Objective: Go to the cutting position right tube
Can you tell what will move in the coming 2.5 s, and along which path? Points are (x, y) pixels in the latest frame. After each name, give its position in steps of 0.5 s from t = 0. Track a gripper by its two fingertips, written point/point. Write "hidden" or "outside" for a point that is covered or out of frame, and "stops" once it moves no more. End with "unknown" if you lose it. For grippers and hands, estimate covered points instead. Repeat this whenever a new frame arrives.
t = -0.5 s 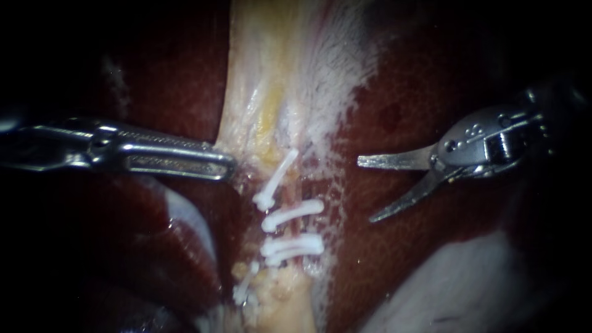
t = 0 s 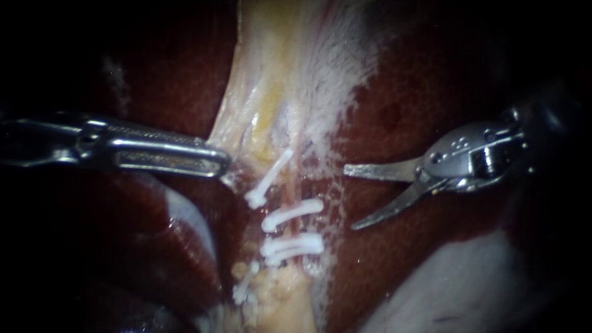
pale yellowish gallbladder tissue: (267, 100) (258, 103) (249, 107) stops
thin pink tube with white clips: (293, 222) (286, 224) (280, 226) stops
left gripper: (228, 157)/(226, 169) (210, 151)/(206, 163) (191, 144)/(187, 157) stops
right gripper: (344, 170)/(352, 228) (322, 190)/(333, 244) (300, 210)/(313, 260) (284, 225)/(291, 258) (274, 243)/(276, 250) (266, 248)/(268, 251)

